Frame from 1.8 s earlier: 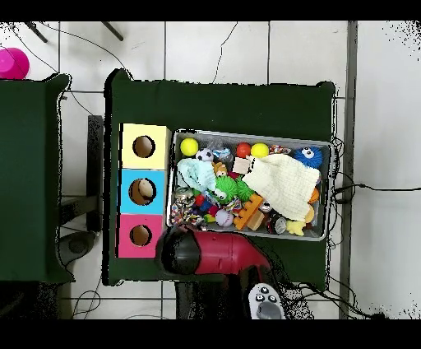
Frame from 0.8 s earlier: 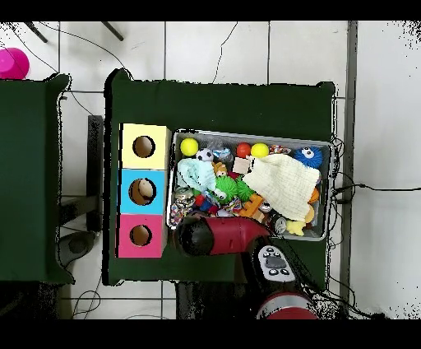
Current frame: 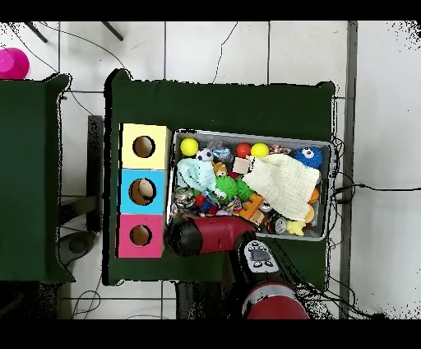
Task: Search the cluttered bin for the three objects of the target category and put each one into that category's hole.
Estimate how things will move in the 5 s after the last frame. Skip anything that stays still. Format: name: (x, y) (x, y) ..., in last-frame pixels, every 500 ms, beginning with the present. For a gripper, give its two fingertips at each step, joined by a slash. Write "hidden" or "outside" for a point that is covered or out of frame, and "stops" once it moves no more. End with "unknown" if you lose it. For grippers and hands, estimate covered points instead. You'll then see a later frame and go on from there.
multicoloured patterned cloth: (185, 216) (185, 216) (185, 215) (182, 211) (170, 201) (150, 186) (132, 164) (132, 149) (137, 141) (141, 142) (144, 143)
pink plastic bowl: (12, 65) (12, 65) (12, 65) (12, 65) (9, 62) (5, 58) hidden hidden hidden hidden hidden
gripper: (184, 217)/(196, 214) (185, 216)/(185, 216) (184, 215)/(184, 215) (180, 208)/(180, 208) (170, 212)/(170, 212) (155, 197)/(155, 197) (137, 175)/(137, 175) (136, 152)/(136, 152) (143, 151)/(143, 151) (145, 149)/(145, 149) (147, 151)/(147, 151)

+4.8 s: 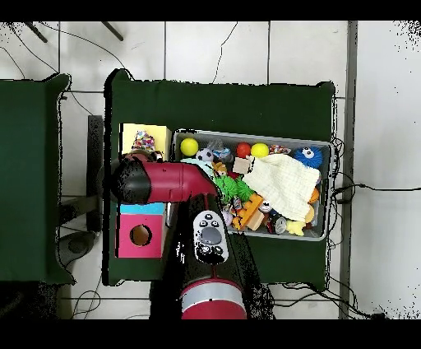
gripper: (147, 152)/(147, 152) (148, 150)/(148, 150) (149, 148)/(149, 148) (150, 145)/(150, 145) (150, 144)/(150, 144) (143, 143)/(152, 142) (150, 143)/(152, 143) (152, 143)/(152, 143) (151, 147)/(151, 147) (147, 153)/(147, 153) (150, 154)/(150, 154)

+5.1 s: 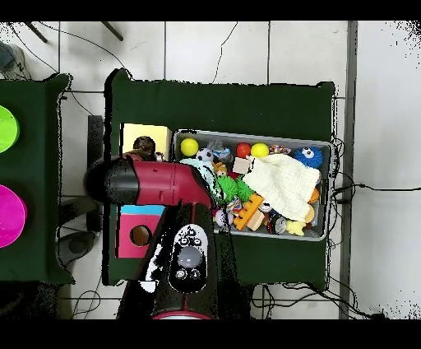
gripper: (151, 154)/(151, 154) (156, 155)/(156, 155) (182, 159)/(182, 159) (220, 152)/(220, 152) (245, 144)/(245, 144) (250, 139)/(257, 139) (240, 144)/(254, 144) (235, 160)/(249, 160) (231, 171)/(245, 171) (226, 189)/(239, 189) (227, 197)/(240, 195)

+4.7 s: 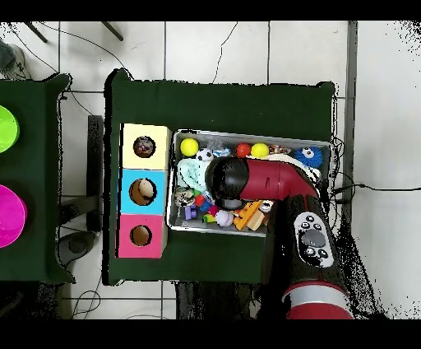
multicoloured patterned cloth: (232, 206) hidden hidden hidden hidden hidden hidden hidden hidden (143, 144) (147, 144)
gripper: (226, 192)/(239, 191) (227, 198)/(239, 197) (226, 204)/(238, 202) (224, 208)/(232, 206) (227, 207)/(227, 207) (224, 200)/(224, 200) (206, 190)/(206, 190) (184, 183)/(184, 183) (161, 178)/(161, 178) (146, 159)/(146, 159) (147, 149)/(147, 149)

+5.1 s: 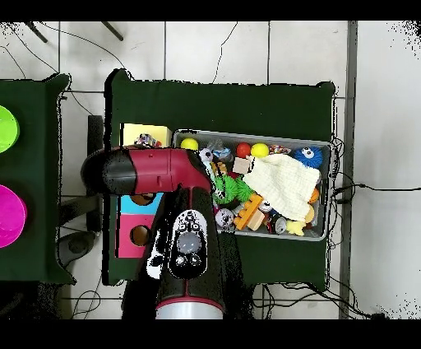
gripper: (152, 151)/(152, 151) (158, 158)/(158, 158) (154, 155)/(154, 155) (152, 155)/(152, 155) (152, 152)/(152, 152) (139, 150)/(152, 151) (136, 152)/(150, 153) (127, 163)/(142, 164) (132, 167)/(147, 169) (162, 154)/(178, 156) (208, 147)/(223, 150)

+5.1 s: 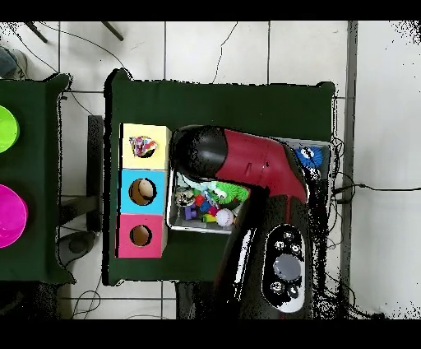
gripper: (208, 147)/(223, 150) (210, 146)/(225, 148) (223, 130)/(237, 132) (247, 120)/(260, 122) (254, 115)/(268, 115) (262, 115)/(275, 114) (266, 122)/(279, 120) (265, 128)/(279, 126) (268, 130)/(281, 128) (269, 136)/(282, 133) (270, 137)/(282, 134)

